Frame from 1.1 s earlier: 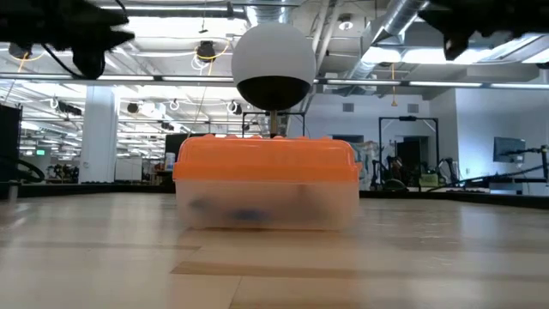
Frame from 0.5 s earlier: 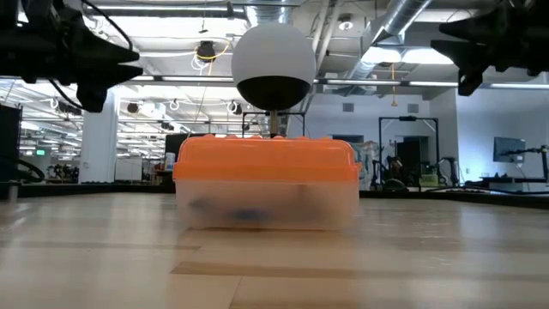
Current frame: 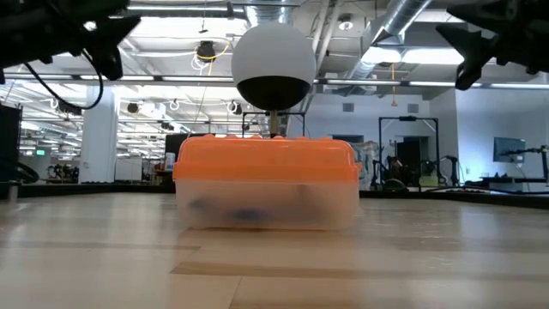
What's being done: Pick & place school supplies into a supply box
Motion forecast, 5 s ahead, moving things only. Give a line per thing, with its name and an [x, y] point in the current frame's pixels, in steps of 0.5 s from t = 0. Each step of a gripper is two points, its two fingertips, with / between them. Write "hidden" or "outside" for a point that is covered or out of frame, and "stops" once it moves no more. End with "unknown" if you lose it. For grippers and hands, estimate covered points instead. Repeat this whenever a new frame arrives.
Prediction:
robot's left gripper: [137, 12]/outside [154, 68]/[149, 55] [156, 90]/[155, 77] [154, 76]/[148, 70] [145, 98]/[137, 93] [137, 90]/[125, 85] stops
robot's right gripper: [446, 12]/[436, 27] [438, 34]/[432, 48] [432, 72]/[428, 86] stops

